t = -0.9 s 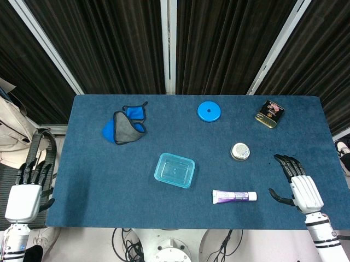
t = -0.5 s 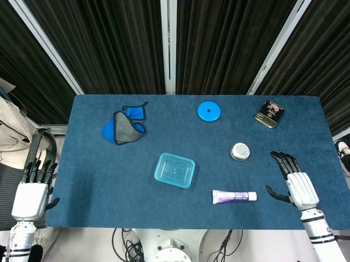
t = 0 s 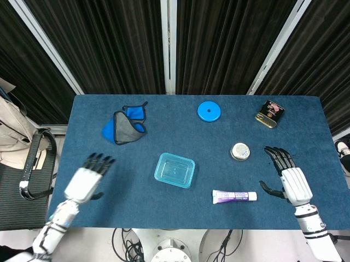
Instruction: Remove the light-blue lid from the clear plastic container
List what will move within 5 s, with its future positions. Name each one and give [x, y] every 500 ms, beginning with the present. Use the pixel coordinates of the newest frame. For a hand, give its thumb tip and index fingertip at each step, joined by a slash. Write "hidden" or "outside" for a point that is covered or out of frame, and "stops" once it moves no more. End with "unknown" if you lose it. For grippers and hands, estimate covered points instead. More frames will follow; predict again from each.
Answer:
light-blue translucent lid: [175, 170] [175, 170] [177, 169] [179, 168] [181, 168] [182, 168] [181, 168] [181, 168] [181, 167] stops
clear plastic container: [175, 170] [175, 171] [177, 170] [179, 168] [181, 168] stops
left robot hand: [103, 194]/[115, 160] [139, 188]/[158, 156] [163, 184]/[184, 153] [167, 182]/[185, 152] [171, 182]/[186, 152] stops
right robot hand: [260, 181]/[265, 149] [260, 180]/[265, 148] [258, 180]/[262, 149] [245, 184]/[246, 153] [215, 190]/[211, 160] [199, 187]/[195, 156] [195, 186]/[190, 155] [193, 186]/[188, 154] [193, 184]/[188, 151] [191, 181]/[188, 162] [194, 179]/[188, 169]

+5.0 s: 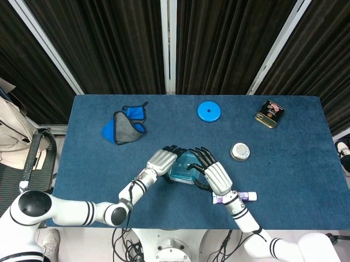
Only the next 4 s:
light-blue translucent lid: [184, 165] [185, 165] [186, 165] [193, 162] [214, 153] [228, 143] [223, 131] [217, 124] [218, 124]
clear plastic container: [182, 169] [183, 170] [186, 170] [195, 168] [201, 166] stops
left robot hand: [172, 182]/[187, 150] [170, 181]/[184, 148] [162, 176]/[173, 141] [146, 166]/[151, 129] [127, 158]/[127, 121] [109, 160]/[106, 123] [97, 164]/[92, 127] [80, 166]/[74, 129] [63, 166]/[56, 129]
right robot hand: [194, 179]/[188, 169] [196, 176]/[191, 171] [199, 174]/[193, 171] [206, 165]/[199, 164] [222, 148]/[215, 149] [235, 132]/[228, 135] [227, 129]/[224, 115] [226, 137]/[229, 106] [240, 145]/[243, 114]

